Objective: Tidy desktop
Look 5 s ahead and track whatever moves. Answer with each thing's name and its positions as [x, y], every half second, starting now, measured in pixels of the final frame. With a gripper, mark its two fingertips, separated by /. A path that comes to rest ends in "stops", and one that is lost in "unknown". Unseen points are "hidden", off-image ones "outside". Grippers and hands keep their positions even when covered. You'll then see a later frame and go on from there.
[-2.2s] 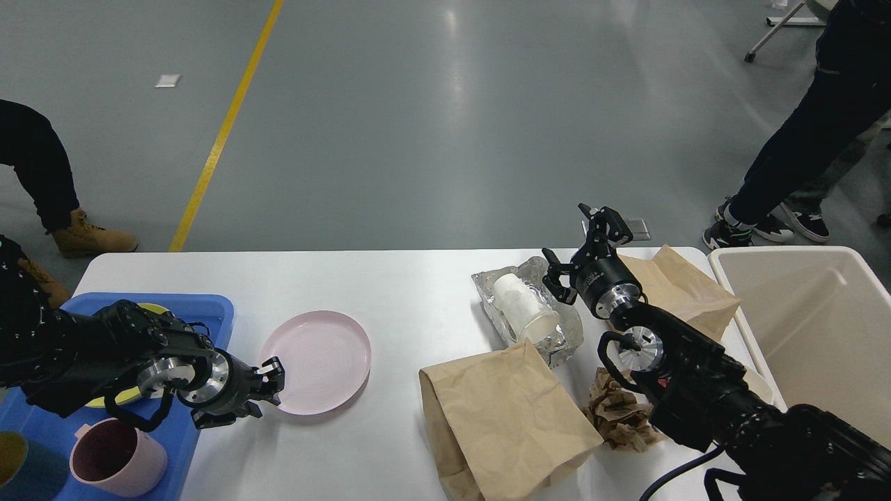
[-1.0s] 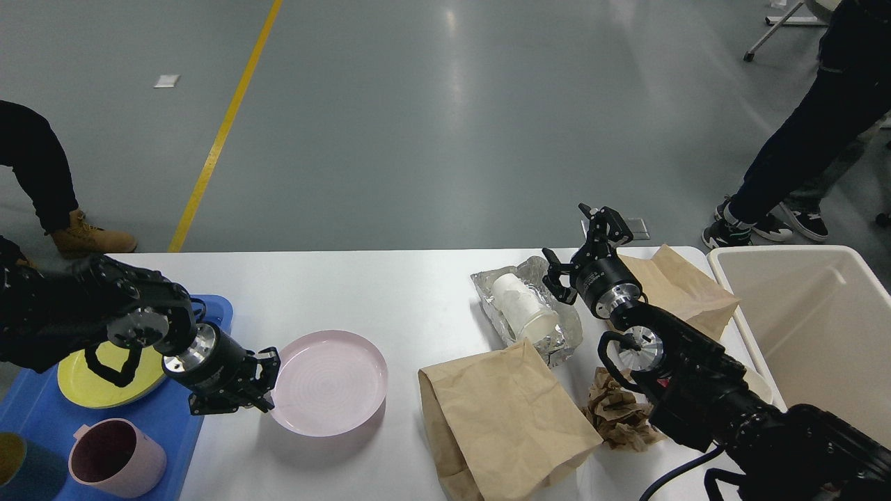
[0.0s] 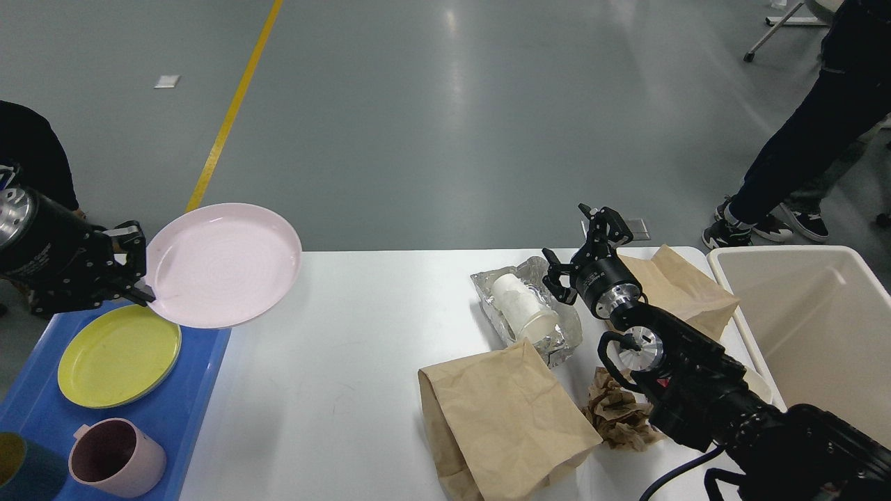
pink plate: [223, 264] [140, 296] [109, 325] [100, 334] [106, 345] [118, 352] stops
robot's left gripper: [149, 296]/[149, 296] [72, 333]/[72, 333] [39, 364]/[39, 364] [30, 375]/[30, 375] [53, 366]/[38, 379] [52, 345]/[18, 373] [34, 289]/outside outside [34, 66]/[18, 133] [138, 123]/[173, 175] [82, 136]/[139, 173]

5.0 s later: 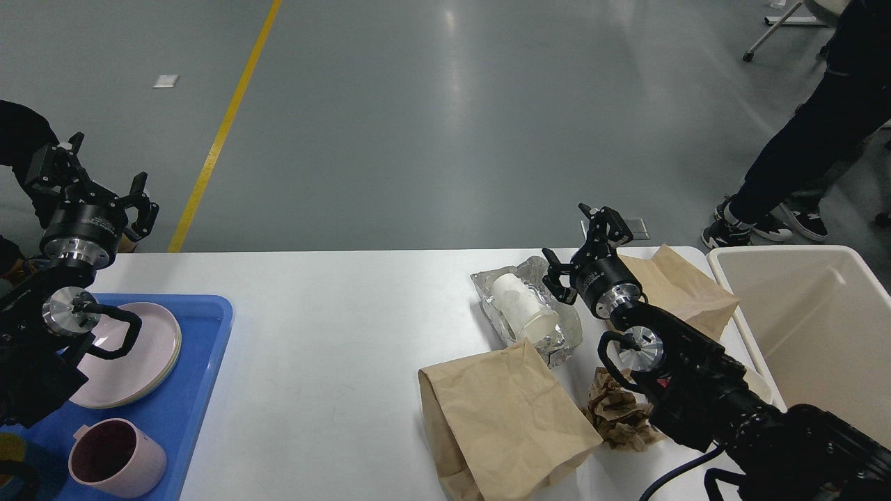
robot's left gripper: [81, 137]/[139, 173] [70, 176]/[125, 210] [55, 170]/[117, 199] [51, 177]/[116, 198] [61, 175]/[127, 195] [95, 186]/[159, 208] [95, 205]/[158, 224] stops
robot's right gripper: [574, 204]/[542, 245] [574, 204]/[542, 245] [574, 204]/[542, 245] [574, 204]/[542, 245] [574, 204]/[542, 245] [574, 204]/[542, 245] [574, 204]/[542, 245] [574, 204]/[542, 245] [574, 204]/[542, 245] [574, 204]/[542, 245] [573, 185]/[541, 228]

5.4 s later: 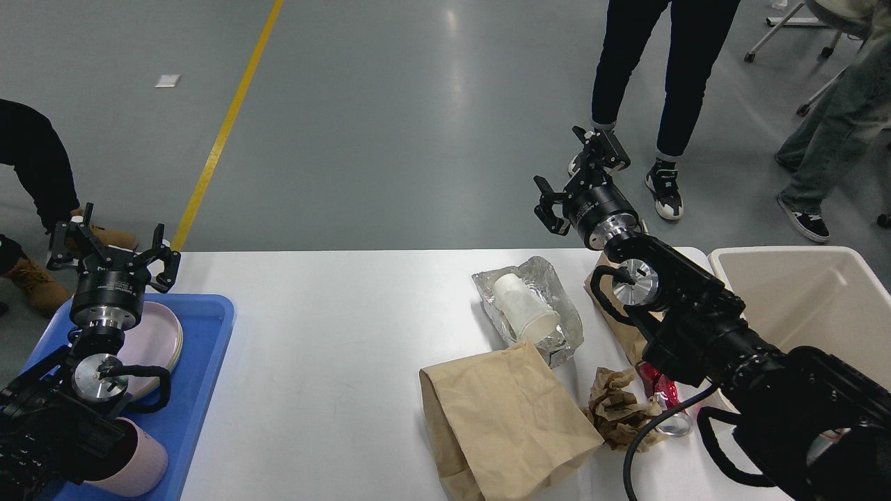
robot's right gripper: [569, 128]/[535, 174] [593, 92]/[557, 140] [613, 49]/[573, 101] [623, 47]/[585, 100] outside/[784, 46] [792, 13]/[843, 48] [679, 97]/[749, 100] [623, 157]/[695, 154] [629, 186]/[704, 183] [698, 159]/[781, 153] [728, 236]/[803, 245]

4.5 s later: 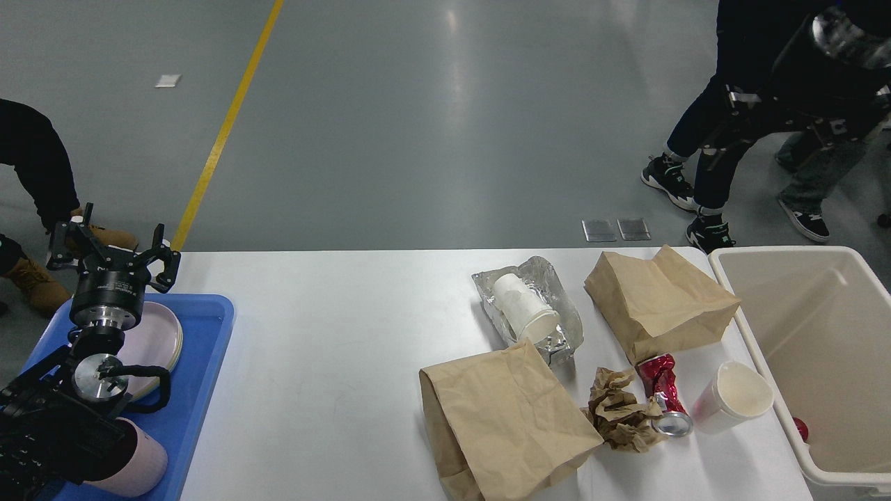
small brown paper bag: [660, 302] [660, 302] [660, 302] [657, 302] [654, 303] [640, 303] [668, 249] [764, 157] [866, 89] hidden [863, 399]
crushed red can: [664, 395] [664, 395] [664, 395] [664, 395] [664, 397] [677, 411] stops
robot's right gripper: [700, 160]/[783, 154] [726, 236]/[801, 246] [703, 269]/[759, 290] [679, 305]/[730, 332] [668, 316]/[677, 320] [667, 318]/[667, 318] [684, 264]/[684, 264] [851, 119]/[851, 119] outside outside outside

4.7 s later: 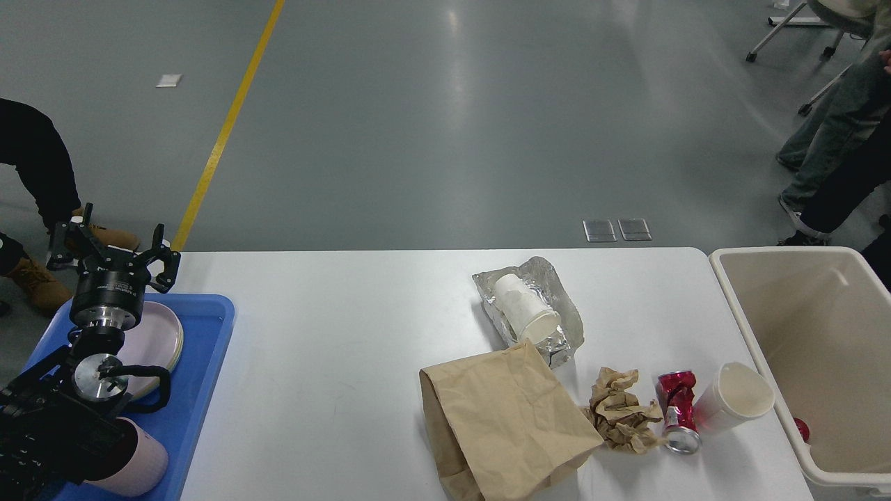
small brown paper bag: hidden [863, 399] [832, 396] [804, 397] [803, 406] stops
robot's right gripper: outside outside [882, 406]/outside [833, 392]/outside [868, 358]/outside [864, 179]/outside [652, 137]/[736, 113] [694, 166]/[778, 151] [660, 292]/[733, 276] [561, 397]/[624, 382] [529, 400]/[589, 396]

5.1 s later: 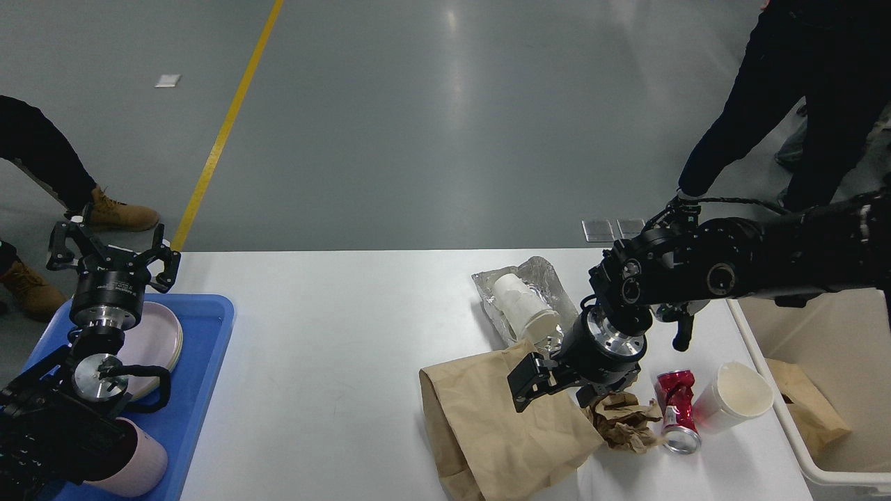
large brown paper bag: [507, 423] [508, 426] [509, 429] [503, 436] [491, 444] [487, 449] [493, 440] stops
robot's right gripper: [521, 408]/[580, 402] [509, 410]/[564, 408] [510, 413]/[565, 412] [515, 434]/[550, 434] [533, 452]/[533, 452] [531, 465]/[531, 465] [576, 388]/[636, 394] [720, 204]/[803, 199] [723, 112]/[815, 102] [737, 113]/[830, 106] [680, 293]/[756, 282]

